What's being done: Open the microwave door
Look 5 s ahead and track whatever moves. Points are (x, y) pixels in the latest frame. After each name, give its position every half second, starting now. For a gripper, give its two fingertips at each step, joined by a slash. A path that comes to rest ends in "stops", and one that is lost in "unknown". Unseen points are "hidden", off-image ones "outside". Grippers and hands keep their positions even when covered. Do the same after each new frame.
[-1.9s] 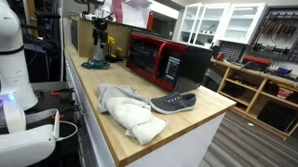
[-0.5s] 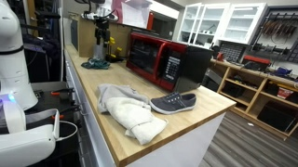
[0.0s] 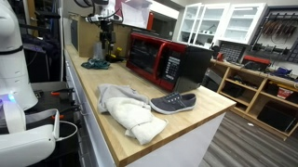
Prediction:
gripper: (111, 50)/(104, 49) (115, 54)/(106, 54) (123, 57)/(113, 60) (133, 58)/(124, 63) (140, 61)/(132, 65) (151, 56)/(143, 62) (150, 57)/(142, 62) (150, 57)/(143, 62) (157, 53)/(150, 60) (161, 54)/(155, 60) (163, 57)/(160, 60)

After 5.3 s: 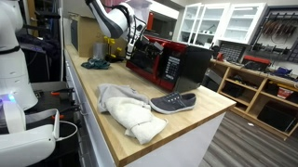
red microwave door: (145, 58) (145, 58) (145, 58) (143, 58) (140, 59) stops
gripper: (164, 59)/(163, 61) (164, 59)/(163, 61) (164, 59)/(162, 61) (155, 60)/(153, 62) (151, 55)/(147, 61) (146, 54)/(139, 60) (137, 53)/(126, 56) (140, 44)/(129, 46) (150, 34)/(139, 35) (156, 34)/(147, 33) (160, 36)/(151, 34)

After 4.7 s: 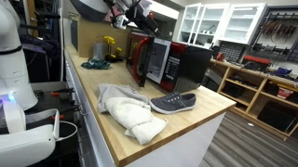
red microwave door: (139, 59) (139, 59) (139, 59) (139, 59) (139, 59) (139, 59) (138, 59) (137, 59) (130, 58) (125, 55) (119, 51)
red and black microwave: (169, 62) (169, 62) (169, 62) (169, 62) (169, 62) (169, 62) (169, 62) (169, 62) (169, 62) (173, 63) (176, 64)
gripper: (158, 34)/(149, 33) (161, 37)/(152, 34) (163, 49)/(155, 45) (157, 68)/(149, 63) (157, 68)/(150, 63) (148, 73)/(141, 68) (146, 67)/(138, 62) (141, 65)/(133, 61) (133, 65)/(124, 60) (125, 63)/(115, 58) (110, 56)/(99, 50)

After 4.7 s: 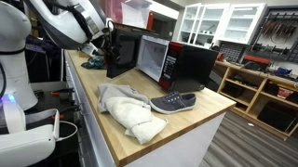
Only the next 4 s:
red microwave door: (123, 52) (116, 49) (112, 47) stops
gripper: (118, 59)/(108, 54) (105, 51)/(93, 46) (95, 40)/(82, 34) (94, 30)/(80, 22) (94, 30)/(81, 22) (101, 24)/(88, 17) (108, 14)/(95, 7) (124, 11)/(114, 6) (134, 16)/(126, 12)

